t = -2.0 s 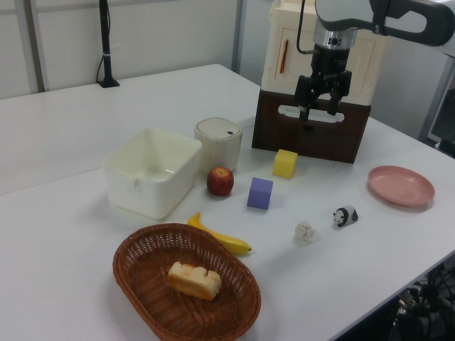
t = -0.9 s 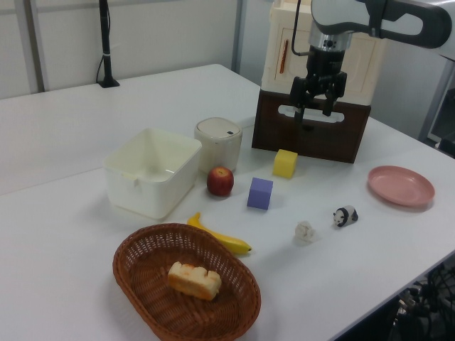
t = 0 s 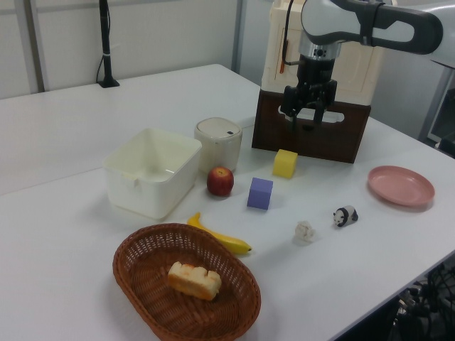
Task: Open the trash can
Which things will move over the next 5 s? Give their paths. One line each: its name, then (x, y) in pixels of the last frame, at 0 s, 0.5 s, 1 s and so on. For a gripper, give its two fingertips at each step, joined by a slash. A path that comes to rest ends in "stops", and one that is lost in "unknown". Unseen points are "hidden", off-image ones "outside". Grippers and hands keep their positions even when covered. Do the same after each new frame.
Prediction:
gripper: (316, 123)/(291, 130) (306, 130)/(301, 132) (288, 120)/(288, 120) (264, 118)/(264, 119) (251, 112)/(251, 112) (246, 117)/(246, 117) (241, 122)/(241, 122) (233, 130)/(233, 130) (232, 127)/(232, 127) (228, 126)/(228, 126) (228, 126)/(228, 126)

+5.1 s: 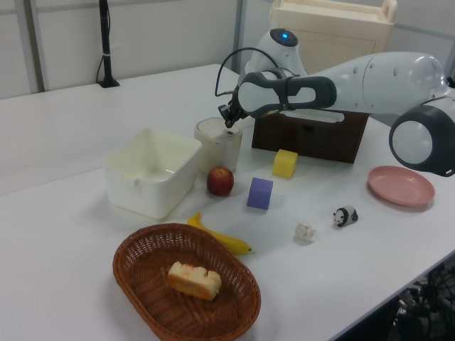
gripper: (228, 126)/(228, 126) (227, 127)/(227, 127) (226, 129)/(226, 129) (226, 129)/(226, 129) (223, 131)/(223, 131) (223, 131)/(223, 131) (226, 123)/(226, 123) (239, 114)/(239, 114) (276, 122)/(276, 122) (302, 117)/(297, 119) (325, 116)/(301, 124)

